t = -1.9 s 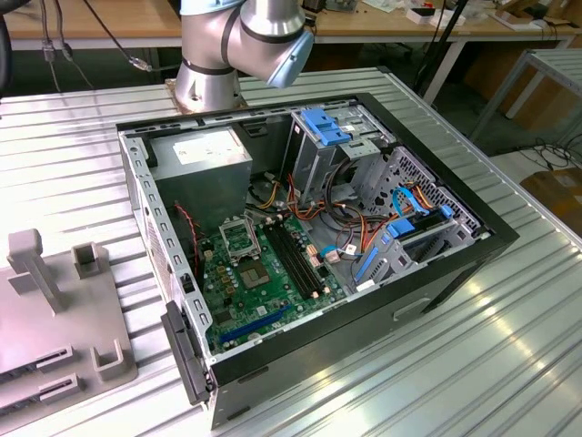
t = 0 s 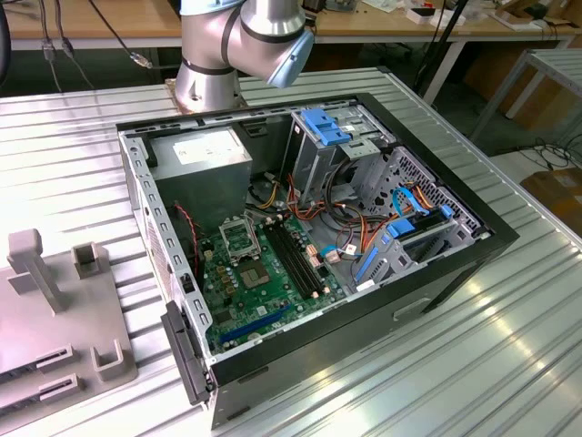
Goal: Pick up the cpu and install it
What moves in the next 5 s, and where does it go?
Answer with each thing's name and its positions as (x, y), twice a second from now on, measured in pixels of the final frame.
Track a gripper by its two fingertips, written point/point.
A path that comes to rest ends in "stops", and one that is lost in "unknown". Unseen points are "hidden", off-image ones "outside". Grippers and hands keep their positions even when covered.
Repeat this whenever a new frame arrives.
gripper: outside outside outside outside outside outside outside outside (2, 218)/outside (9, 216)/outside (14, 215)/outside

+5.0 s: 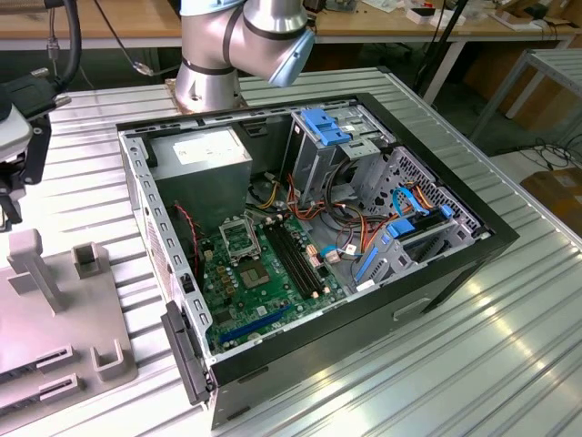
silver square CPU chip: hidden hidden hidden (3, 216) (10, 214) (16, 213) (21, 212) (25, 212) (27, 211) (29, 211) (33, 210)
gripper: (14, 215)/outside (18, 214)/outside (23, 214)/outside (28, 213)/outside (36, 211)/outside (44, 209)/outside (49, 208)/outside (53, 208)/(2, 217) (54, 208)/(3, 217) (56, 207)/(6, 216) (60, 206)/(10, 215)

